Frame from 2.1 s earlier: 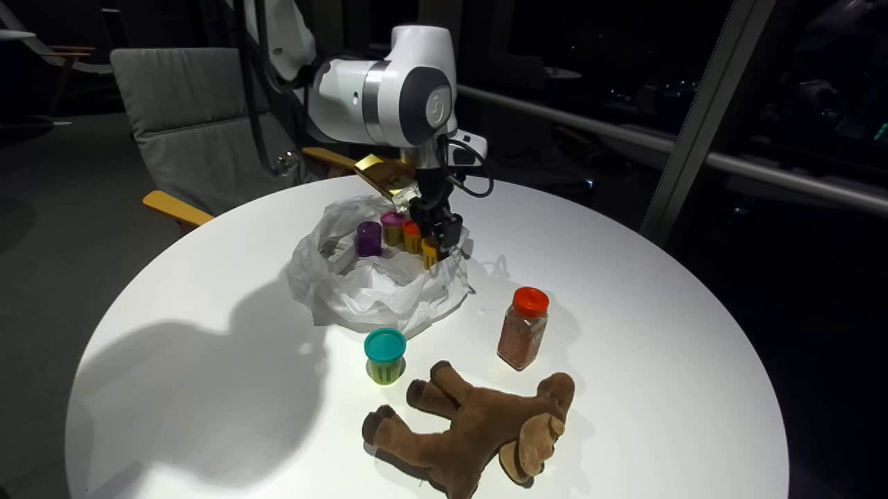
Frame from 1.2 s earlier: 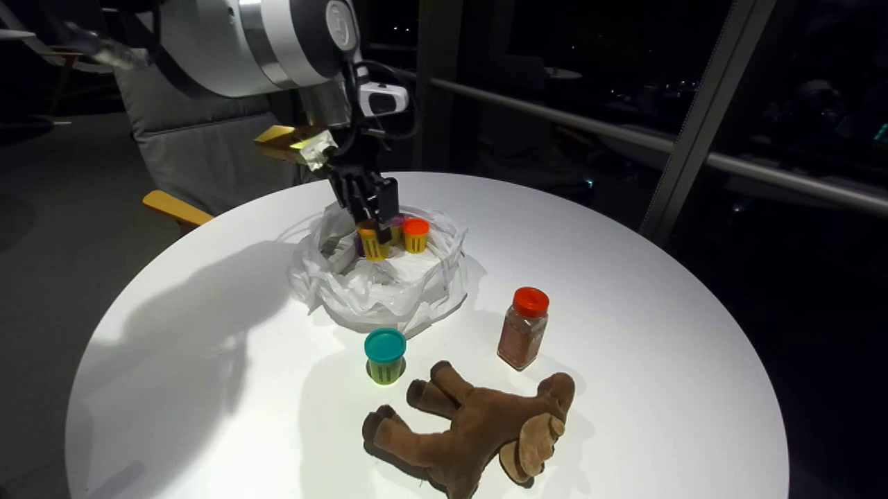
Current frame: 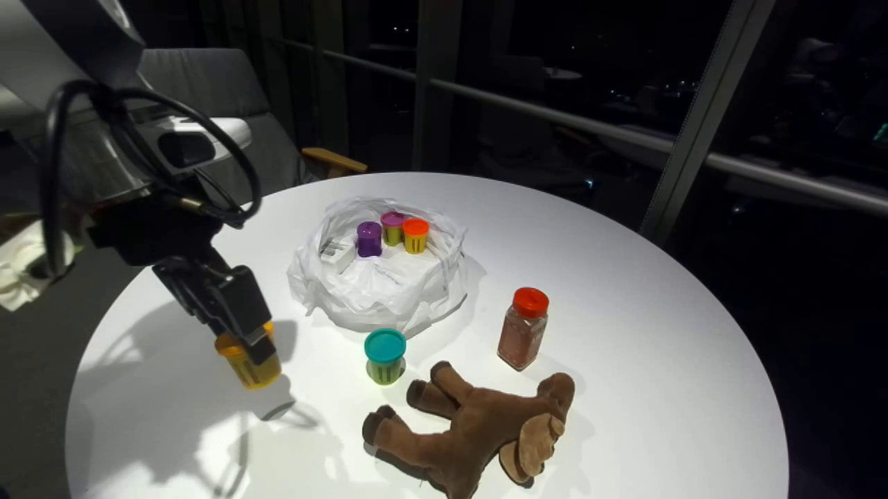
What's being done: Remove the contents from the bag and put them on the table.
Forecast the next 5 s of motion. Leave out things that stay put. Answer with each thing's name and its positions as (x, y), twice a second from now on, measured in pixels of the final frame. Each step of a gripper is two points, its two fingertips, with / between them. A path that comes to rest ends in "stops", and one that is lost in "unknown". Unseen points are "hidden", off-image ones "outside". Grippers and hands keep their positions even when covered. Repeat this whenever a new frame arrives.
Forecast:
yellow tub with yellow-orange lid: (250, 355) (303, 343) (280, 355) (268, 359) stops
gripper: (262, 354)/(236, 344) (322, 342)/(293, 331) (286, 365)/(255, 355) (289, 359)/(255, 351) (305, 340)/(248, 327) (312, 296)/(262, 279) (357, 201)/(313, 190) (379, 220)/(339, 205) (374, 229)/(338, 210) (374, 230)/(342, 211) (381, 238)/(351, 219)

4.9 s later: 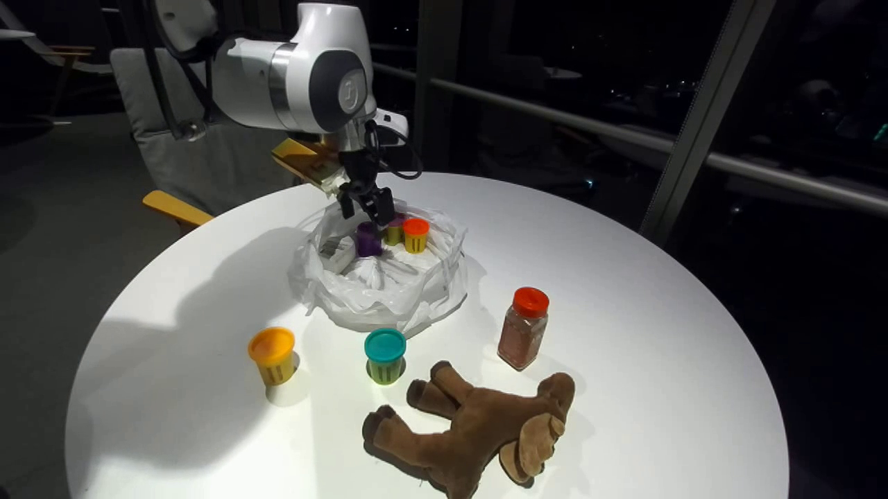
purple tub: (368, 240) (368, 240) (370, 240) (375, 227) (351, 211) (270, 225) (230, 255) (201, 302) (200, 296) (227, 299) (236, 302)
gripper: (380, 238)/(350, 219) (386, 240)/(360, 223) (383, 238)/(367, 228) (385, 228)/(369, 219) (365, 200)/(347, 196) (285, 209)/(264, 206) (238, 235)/(214, 230) (215, 296)/(188, 290) (215, 284)/(187, 278) (239, 283)/(211, 279) (254, 285)/(215, 282)

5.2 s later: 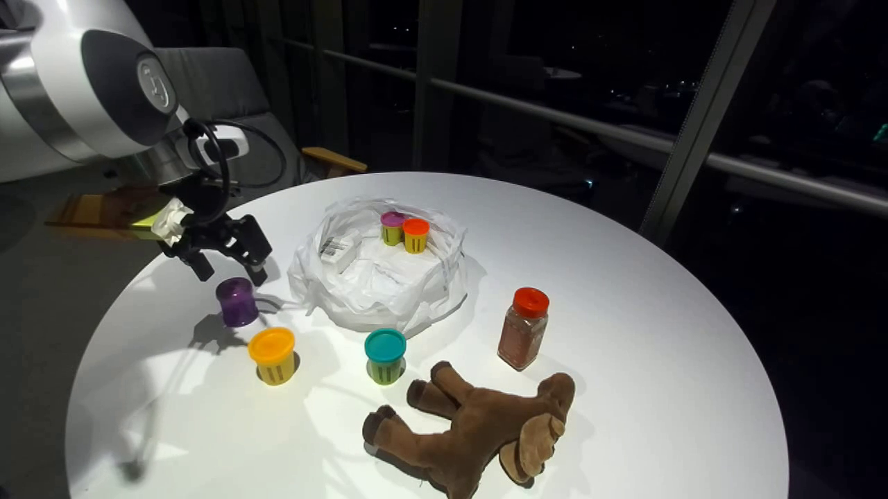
yellow tub with red lid: (415, 236) (415, 236) (415, 236) (415, 236) (415, 236) (415, 236) (415, 236) (415, 236) (413, 234) (412, 229) (414, 212)
gripper: (258, 280)/(209, 277) (304, 229)/(260, 218) (398, 206)/(357, 195) (406, 233)/(361, 227) (416, 237)/(372, 235) (429, 239)/(385, 239) (435, 235)/(391, 235) (434, 237)/(391, 237) (430, 236)/(397, 237) (427, 235)/(405, 236) (429, 214)/(406, 216)

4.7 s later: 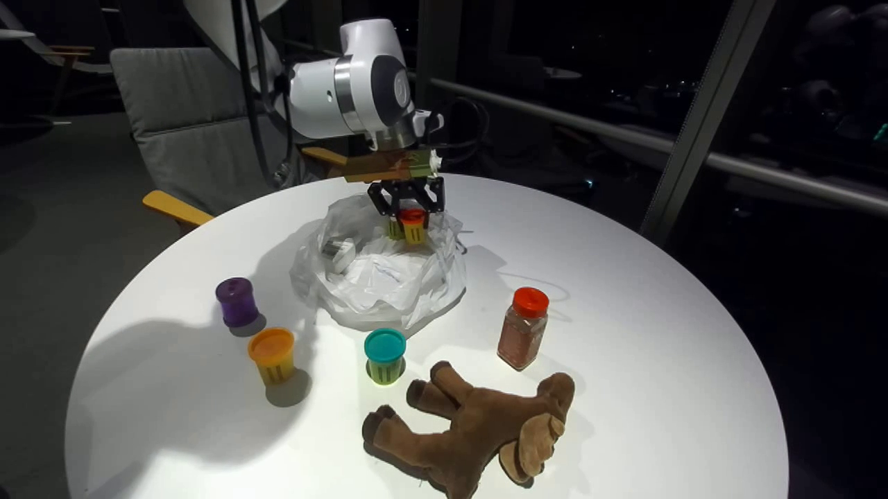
yellow tub with red lid: (413, 226) (414, 206) (394, 202) (344, 274) (294, 345) (278, 389) (276, 403) (302, 391) (350, 356) (364, 335) (367, 329)
tub with teal lid: (384, 356) (384, 356) (384, 356) (384, 356) (384, 356) (384, 356) (384, 356) (384, 356) (393, 351) (409, 341) (416, 339)
gripper: (428, 229)/(406, 231) (431, 209)/(408, 210) (412, 208)/(388, 207) (380, 252)/(355, 247) (315, 330)/(289, 318) (304, 395)/(275, 378) (298, 409)/(269, 391) (326, 398)/(297, 379) (370, 360)/(343, 346) (380, 343)/(357, 331) (388, 340)/(350, 322)

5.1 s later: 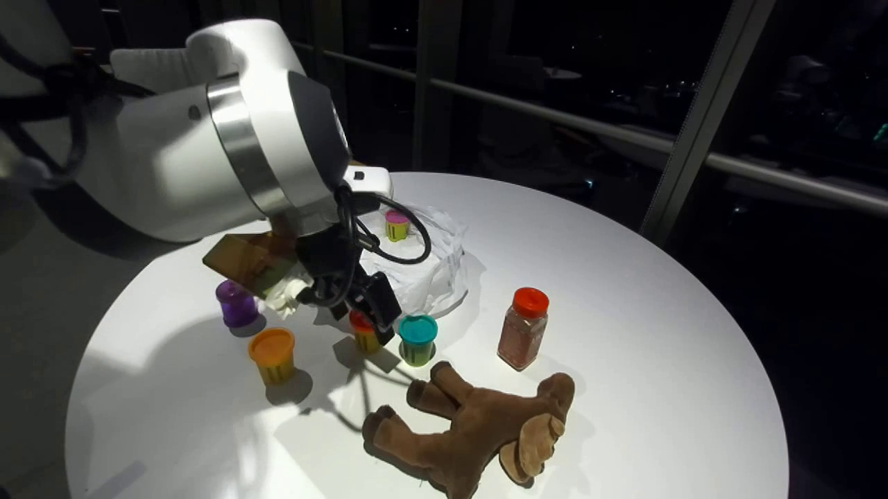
yellow tub with pink lid: (397, 225) (397, 225) (397, 225) (397, 225) (397, 225) (397, 225) (397, 225) (402, 222) (408, 216) (413, 205) (381, 210)
gripper: (385, 338)/(342, 317) (379, 268)/(331, 254) (373, 217)/(322, 211) (380, 219)/(334, 214) (397, 232)/(356, 225) (410, 226)/(372, 218) (413, 229)/(388, 223) (412, 228)/(392, 223) (433, 212)/(411, 210) (440, 201)/(415, 198) (379, 191)/(352, 190)

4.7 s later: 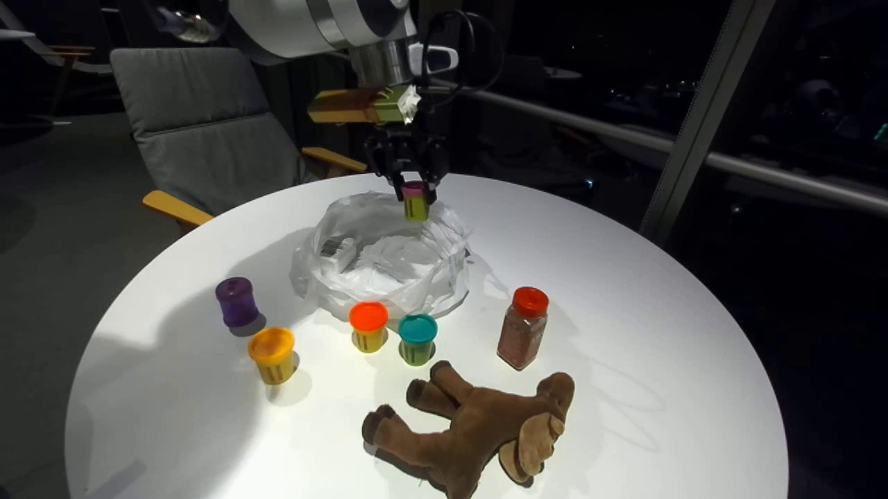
yellow tub with pink lid: (415, 201) (365, 214) (315, 227) (267, 240) stops
gripper: (431, 203)/(405, 200) (349, 185)/(322, 184) (286, 195)/(259, 195) (282, 241)/(257, 239) (276, 233)/(245, 231) (298, 209)/(254, 206) (381, 199)/(338, 198) (419, 225)/(374, 223) (395, 252)/(348, 250) (357, 260)/(308, 260) (371, 264)/(322, 266)

